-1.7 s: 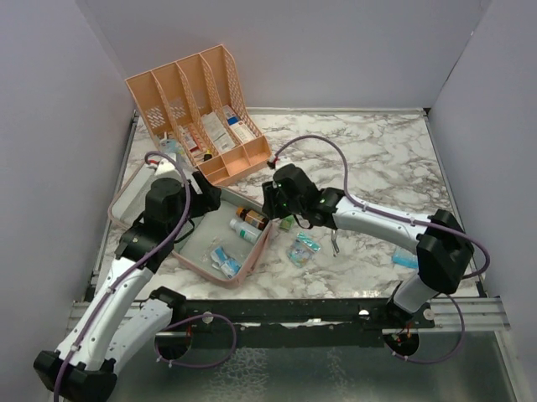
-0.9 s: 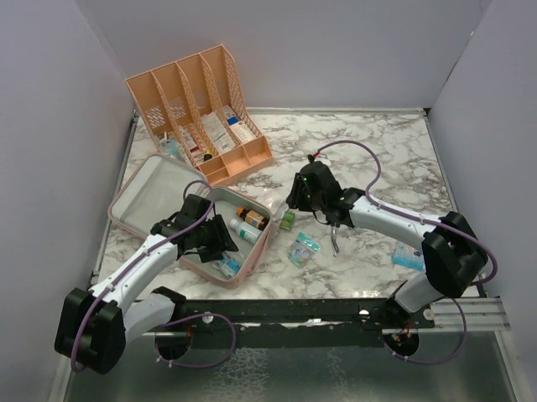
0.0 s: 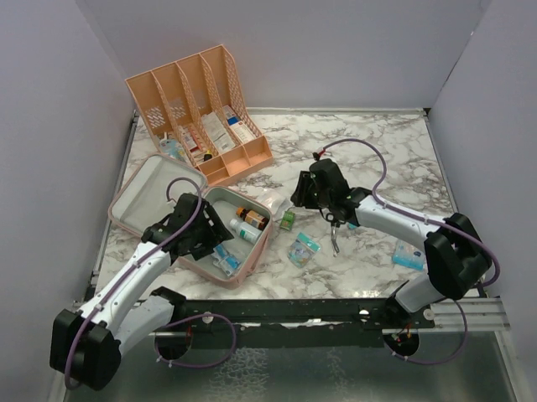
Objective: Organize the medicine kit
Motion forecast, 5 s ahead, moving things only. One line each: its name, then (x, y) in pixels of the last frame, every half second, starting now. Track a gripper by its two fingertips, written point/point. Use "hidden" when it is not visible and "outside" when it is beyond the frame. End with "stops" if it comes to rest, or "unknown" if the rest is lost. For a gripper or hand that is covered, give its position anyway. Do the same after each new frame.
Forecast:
white gauze packet: (274, 203) (274, 203) (274, 203) (274, 203) (276, 200) (278, 187) (276, 174) (257, 191) (236, 216) (230, 237) (227, 250)
robot's left gripper: (215, 249)/(232, 236) (208, 224)/(229, 216) (204, 197)/(227, 193) (209, 158)/(234, 158) (215, 131)/(240, 133) (215, 125)/(241, 127) (215, 137)/(240, 136) (197, 166)/(221, 165) (193, 183)/(217, 180) (186, 193)/(210, 188) (193, 206)/(214, 198)
robot's right gripper: (292, 198)/(303, 199) (287, 197)/(301, 198) (283, 197)/(296, 197) (275, 193)/(286, 193) (279, 197)/(280, 197) (289, 177)/(290, 177) (288, 162)/(289, 161) (261, 186)/(262, 186) (244, 209)/(245, 208) (239, 232)/(240, 231) (235, 241)/(236, 241)

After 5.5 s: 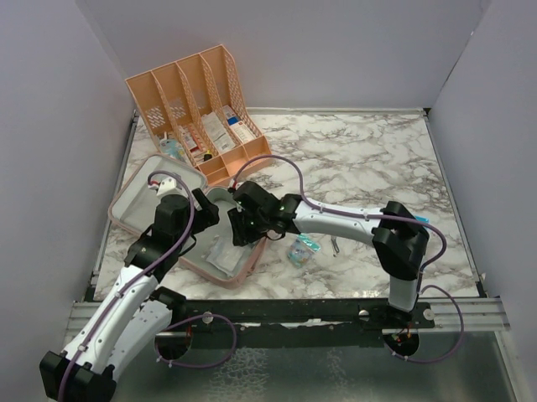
pink medicine case: (191, 219) (191, 219) (191, 219) (191, 219) (191, 219) (191, 219) (191, 219) (185, 222) (180, 224) stops
white gauze packet: (226, 255) (226, 255) (226, 255) (226, 254) (227, 254) (227, 254) (227, 254) (217, 258) (209, 262) stops
robot's left gripper: (194, 215)/(216, 207) (178, 206)/(199, 195) (177, 207)/(199, 195) (183, 203)/(205, 193) (236, 201)/(253, 199) (248, 201)/(266, 198) (239, 201)/(254, 199) (235, 207)/(243, 207) (233, 210)/(241, 209) (233, 210)/(248, 209) (239, 209)/(253, 208)
robot's right gripper: (234, 244)/(242, 240) (229, 252)/(233, 249) (228, 261)/(236, 254) (230, 233)/(242, 225) (284, 203)/(296, 204) (301, 209)/(313, 211) (304, 207)/(315, 209) (298, 207)/(309, 208) (297, 217)/(311, 215) (303, 239)/(317, 236) (304, 253)/(315, 249)

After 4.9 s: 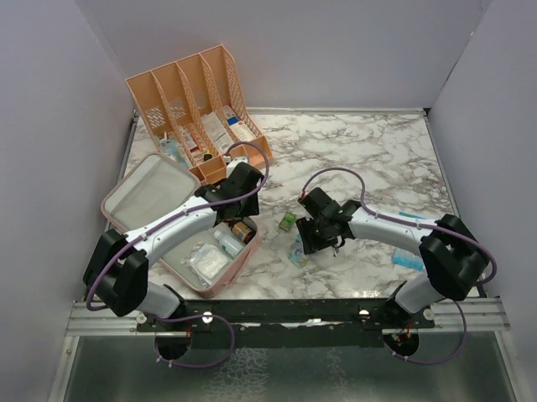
clear bag with teal header: (302, 250) (298, 248) (296, 247) (301, 242) (308, 229) (301, 210) (250, 235) (220, 258) (215, 266) stops
robot's left gripper: (239, 209)/(254, 208) (237, 206)/(252, 205) (238, 212)/(256, 211) (253, 222)/(271, 223) (264, 227)/(279, 228) (255, 217)/(272, 219) (178, 177)/(204, 171) (153, 195)/(180, 184) (155, 203)/(180, 191) stops
robot's right gripper: (305, 252)/(317, 248) (301, 248)/(312, 244) (297, 248)/(306, 245) (304, 241)/(307, 241) (314, 227)/(317, 227) (308, 212)/(311, 212) (250, 223)/(254, 222) (224, 257)/(227, 256) (221, 264)/(226, 262) (219, 265)/(230, 259) (211, 269)/(224, 260)

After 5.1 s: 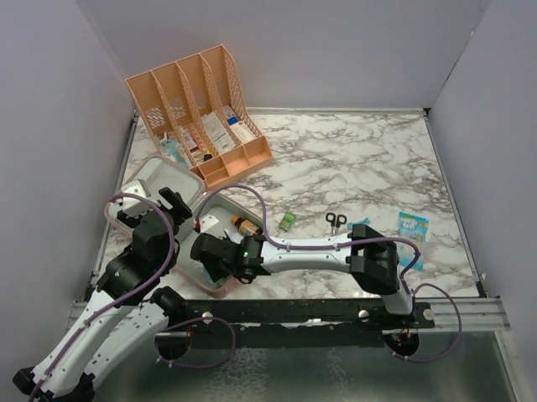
robot's left gripper: (152, 206)/(177, 193) (150, 207)/(174, 194) (157, 205)/(183, 193) (169, 201)/(196, 194) (175, 188)/(203, 183) (189, 193)/(215, 189) (189, 193)/(215, 188) (188, 192)/(215, 188) (188, 192)/(215, 187) (175, 196)/(202, 188) (153, 205)/(177, 195)
robot's right gripper: (212, 270)/(223, 261) (213, 270)/(227, 259) (263, 217)/(279, 216) (294, 205)/(314, 199) (284, 214)/(304, 197) (284, 228)/(300, 211) (280, 229)/(296, 212) (280, 230)/(295, 214) (282, 225)/(294, 214) (271, 202)/(284, 192) (214, 219)/(226, 207)

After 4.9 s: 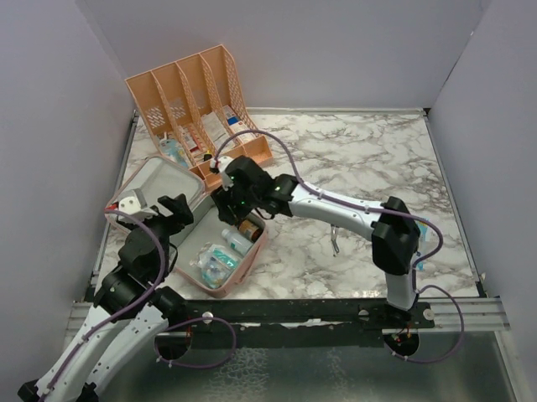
small teal tube: hidden hidden (358, 224) (358, 224) hidden hidden hidden (358, 224) (358, 224) (357, 223) (345, 220)
robot's left gripper: (156, 205)/(182, 194) (145, 210)/(170, 197) (148, 209)/(173, 197) (148, 209)/(173, 197) (149, 209)/(173, 197) (154, 208)/(179, 197) (170, 204)/(196, 197) stops
robot's right gripper: (223, 216)/(235, 205) (208, 223)/(220, 212) (208, 225)/(220, 214) (202, 222)/(217, 208) (199, 214)/(217, 200) (231, 192)/(251, 183) (329, 178)/(343, 183) (361, 212)/(367, 217) (358, 218)/(367, 227) (359, 220)/(363, 224) (347, 209)/(349, 211)

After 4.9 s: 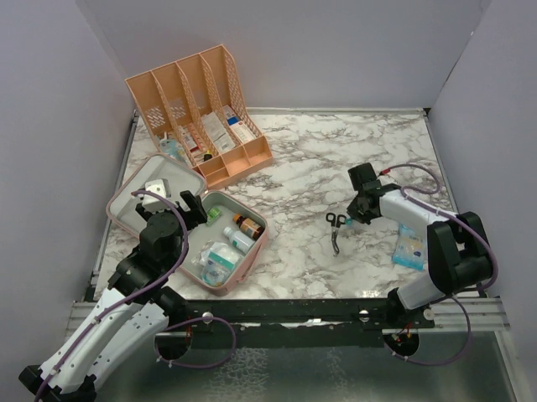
pink medicine case: (188, 222) (188, 222) (188, 222) (188, 222) (188, 222) (188, 222) (193, 222) (205, 221) (217, 221) (228, 219) (228, 219)
white gauze packet: (219, 260) (219, 260) (219, 260) (219, 260) (219, 260) (219, 260) (226, 258) (242, 253) (259, 248) (274, 243) (274, 243)
clear bag with teal header: (217, 268) (217, 268) (217, 268) (217, 268) (217, 268) (217, 268) (225, 266) (243, 261) (261, 256) (279, 251) (279, 250)
small green box: (213, 215) (213, 215) (213, 215) (213, 215) hidden hidden hidden hidden hidden (247, 208) (247, 208)
small teal tube: (354, 220) (304, 221) (254, 222) (222, 225) (221, 227) (221, 228) (225, 227) (237, 224) (249, 221) (261, 218) (261, 218)
robot's left gripper: (171, 203)/(198, 196) (172, 203)/(198, 196) (170, 205)/(197, 197) (168, 207)/(195, 200) (167, 207)/(193, 199) (171, 204)/(199, 196) (192, 203)/(220, 200) (195, 203)/(223, 200) (197, 190)/(227, 187) (168, 189)/(197, 179) (151, 198)/(173, 181)
robot's right gripper: (353, 215)/(355, 217) (293, 193)/(296, 194) (229, 211)/(232, 212) (222, 217)/(226, 218) (215, 215)/(224, 218) (233, 199)/(253, 199) (256, 222)/(275, 222) (264, 226)/(276, 227) (286, 212)/(295, 212) (302, 200)/(310, 200) (299, 200)/(314, 200)

